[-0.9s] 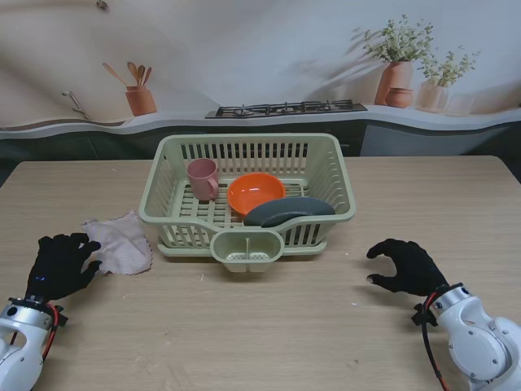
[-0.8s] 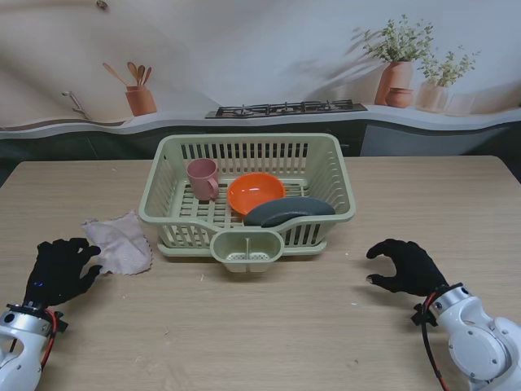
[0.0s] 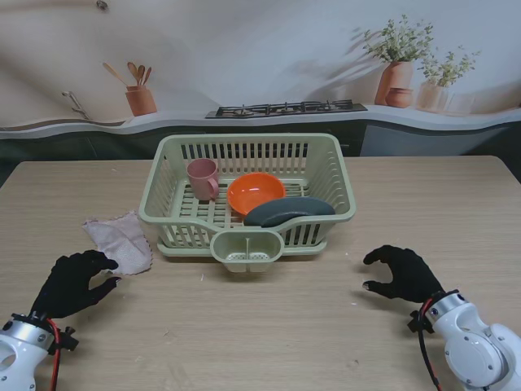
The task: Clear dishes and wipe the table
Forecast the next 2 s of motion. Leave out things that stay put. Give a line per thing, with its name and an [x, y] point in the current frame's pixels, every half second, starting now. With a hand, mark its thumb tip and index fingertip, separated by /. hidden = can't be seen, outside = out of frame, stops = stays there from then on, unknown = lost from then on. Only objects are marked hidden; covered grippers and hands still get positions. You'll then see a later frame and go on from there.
left black-gloved robot hand: [120, 279]/[116, 266] [125, 281]/[124, 266] [131, 284]/[132, 266] [134, 283]/[137, 265] [134, 283]/[137, 264]
right black-gloved robot hand: [364, 285]/[366, 261] [364, 289]/[365, 262] [363, 293]/[363, 262] stops

